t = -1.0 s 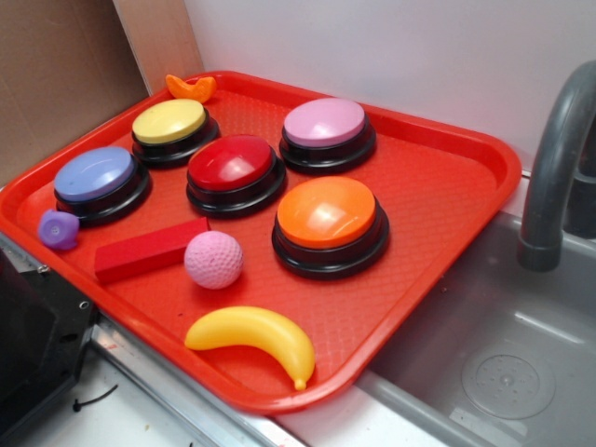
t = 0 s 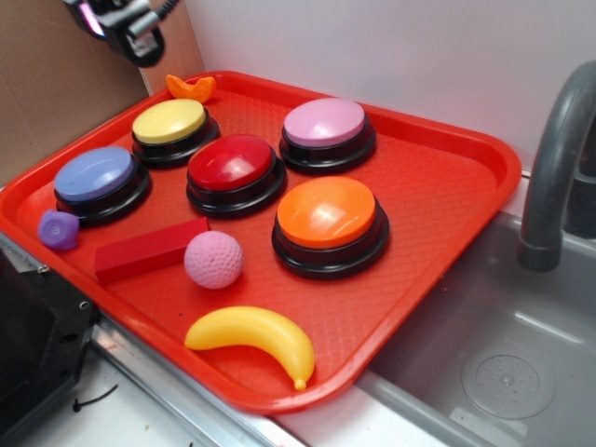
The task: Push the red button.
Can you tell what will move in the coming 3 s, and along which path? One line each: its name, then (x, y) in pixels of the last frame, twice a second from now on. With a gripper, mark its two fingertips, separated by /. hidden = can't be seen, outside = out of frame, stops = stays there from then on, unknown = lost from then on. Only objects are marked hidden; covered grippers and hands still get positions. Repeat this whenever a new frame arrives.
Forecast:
robot's right gripper: (116, 35)/(152, 53) (193, 87)/(231, 106) (227, 133)/(265, 158) (233, 140)/(270, 167) (202, 119)/(240, 146) (174, 90)/(211, 116) (160, 71)/(198, 95)

